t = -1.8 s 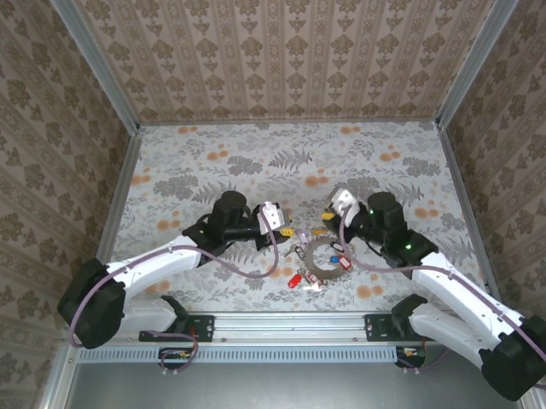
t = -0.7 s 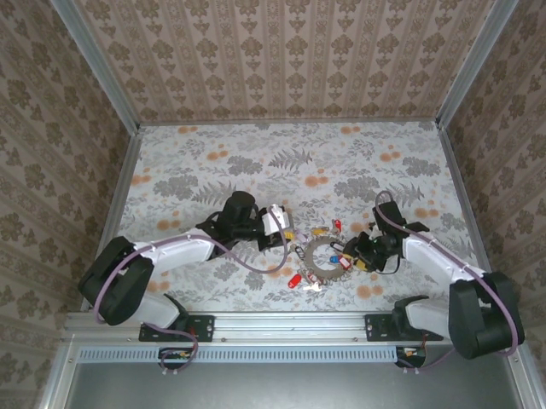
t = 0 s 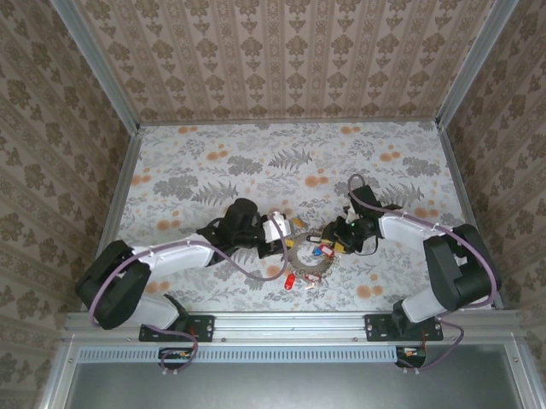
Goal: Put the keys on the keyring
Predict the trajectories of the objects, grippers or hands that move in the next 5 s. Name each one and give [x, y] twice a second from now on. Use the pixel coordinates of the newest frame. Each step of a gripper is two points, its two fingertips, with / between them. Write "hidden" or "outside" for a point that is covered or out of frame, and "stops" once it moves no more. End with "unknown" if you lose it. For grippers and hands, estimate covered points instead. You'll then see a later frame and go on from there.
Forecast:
metal keyring disc with tagged keys: [311, 254] [311, 254] [311, 254] [311, 254] [311, 254] [307, 253] [297, 248] [291, 244] [284, 242] [282, 245] [282, 253]
robot's left gripper: [291, 233]/[293, 243] [305, 236]/[306, 245] [308, 237]/[309, 247] [299, 234]/[300, 244] [299, 236]/[300, 245] [299, 235]/[300, 245] [297, 227]/[298, 236] [296, 229]/[296, 239] [293, 227]/[293, 237] [275, 210]/[278, 219] [270, 210]/[274, 218]
robot's right gripper: [323, 240]/[332, 247] [333, 242]/[344, 247] [335, 261]/[341, 263] [335, 258]/[342, 260] [333, 257]/[338, 258] [331, 256]/[331, 256] [316, 247]/[317, 247] [309, 242]/[309, 241] [299, 245]/[299, 245] [296, 253]/[296, 252] [299, 263]/[300, 254]

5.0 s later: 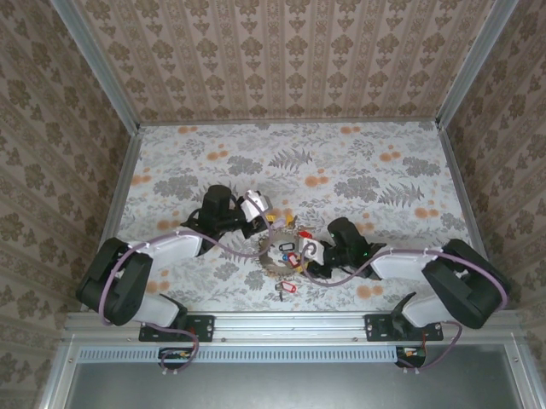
metal keyring disc with tagged keys: [282, 253] [282, 253] [282, 253] [282, 253] [282, 253] [283, 253] [283, 252] [283, 247] [295, 239] stops
robot's left gripper: [270, 208]/[274, 217] [283, 218]/[284, 227] [270, 214]/[273, 223] [243, 205]/[249, 212] [234, 204]/[242, 209] [233, 206]/[241, 211] [233, 206]/[241, 212] [256, 206]/[261, 214] [281, 199]/[283, 210] [293, 216]/[291, 228] [299, 219]/[297, 231]
robot's right gripper: [297, 268]/[297, 260] [306, 229]/[309, 221] [315, 250]/[312, 242] [309, 258]/[303, 251] [307, 260]/[303, 254] [307, 259]/[304, 255] [306, 258]/[306, 258] [305, 246]/[304, 245] [302, 227]/[302, 226] [303, 222]/[303, 221] [303, 227]/[303, 226]

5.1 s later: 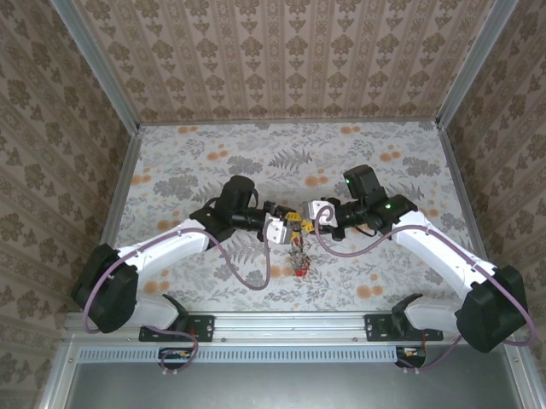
metal keyring disc with tagged keys: [299, 240] [298, 242] [298, 240] [297, 236] [296, 233] [295, 231] [294, 230] [293, 231] [292, 231] stops
robot's left gripper: [301, 221]/[298, 232] [298, 225]/[297, 228] [295, 222]/[295, 222] [295, 215]/[295, 222] [282, 202]/[283, 215] [289, 211]/[289, 222] [293, 214]/[293, 224] [292, 218]/[292, 218] [287, 222]/[287, 222] stops
robot's right gripper: [303, 227]/[303, 226] [303, 226]/[303, 225] [303, 221]/[303, 221] [303, 212]/[303, 211] [302, 210]/[302, 209] [298, 214]/[298, 213] [296, 215]/[296, 215] [295, 215]/[295, 215] [301, 218]/[301, 210] [297, 227]/[297, 220] [296, 224]/[296, 217]

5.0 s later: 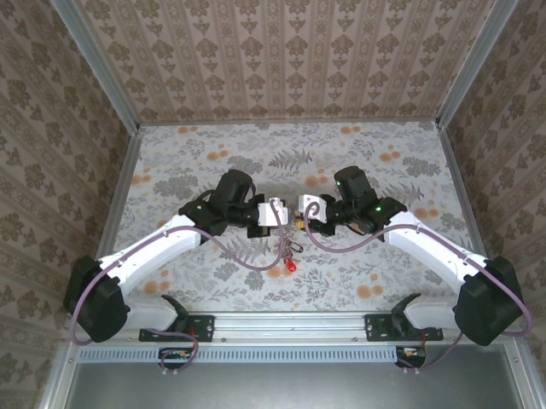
metal keyring disc with tagged keys: [288, 231] [288, 231] [288, 233] [287, 233] [286, 234] [285, 235] [285, 235] [285, 236] [285, 237] [293, 250] [300, 260]
robot's left gripper: [286, 220]/[286, 220] [287, 219]/[287, 219] [285, 218]/[285, 221] [282, 213]/[282, 220] [283, 217]/[284, 222] [282, 215]/[283, 221] [283, 219]/[283, 219] [277, 221]/[277, 221] [280, 221]/[280, 221] [281, 219]/[281, 219] [277, 212]/[277, 212]

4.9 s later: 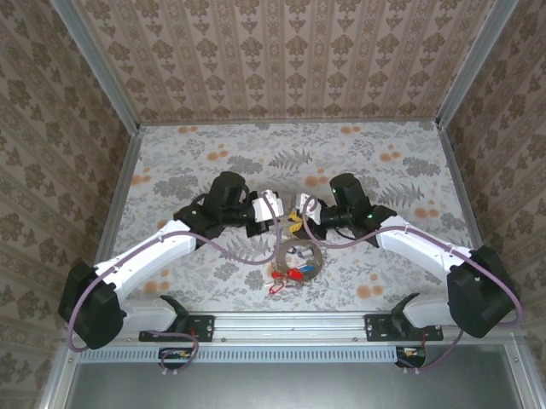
metal keyring disc with tagged keys: [299, 260] [304, 262] [304, 262] [304, 262] [304, 262] [304, 261] [303, 254] [299, 249] [298, 248] [297, 245] [300, 238]
robot's left gripper: [282, 214]/[282, 214] [286, 229]/[286, 234] [276, 224]/[278, 228] [219, 196]/[238, 202] [201, 208]/[224, 207] [203, 208]/[225, 207] [254, 210]/[265, 229] [296, 224]/[294, 244] [304, 230]/[302, 241] [300, 232]/[300, 232] [298, 223]/[297, 231]
robot's right gripper: [288, 228]/[289, 219] [325, 236]/[325, 223] [341, 277]/[338, 269] [332, 274]/[329, 265] [328, 274]/[326, 267] [327, 272]/[326, 271] [321, 259]/[321, 258] [309, 241]/[309, 241] [306, 233]/[306, 232] [307, 230]/[307, 229] [305, 221]/[305, 220]

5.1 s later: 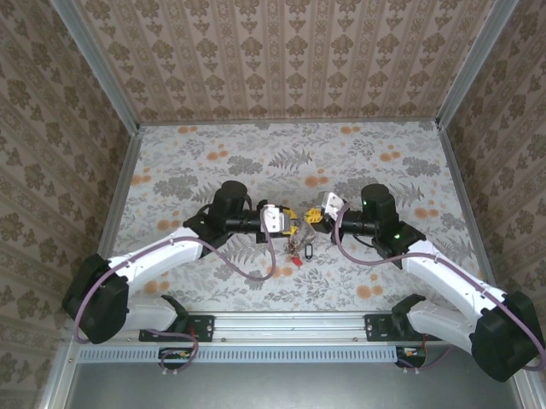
metal keyring disc with tagged keys: [301, 236] [298, 237] [298, 237] [296, 240] [293, 241] [294, 244] [295, 246] [294, 247] [291, 244] [288, 242] [286, 240]
robot's left gripper: [296, 220]/[297, 228] [296, 212]/[297, 221] [299, 213]/[300, 221] [278, 201]/[281, 217] [287, 226]/[287, 241] [295, 227]/[294, 242] [298, 237]/[296, 249] [294, 237]/[294, 237] [288, 230]/[288, 230] [287, 227]/[287, 227] [279, 225]/[279, 225]
robot's right gripper: [305, 217]/[306, 217] [305, 218]/[305, 217] [303, 220]/[303, 219] [302, 224]/[302, 224] [299, 229]/[299, 228] [299, 230]/[299, 230] [299, 231]/[299, 230] [301, 233]/[300, 232] [298, 230]/[298, 229] [294, 225]/[294, 224] [294, 227]/[295, 221]

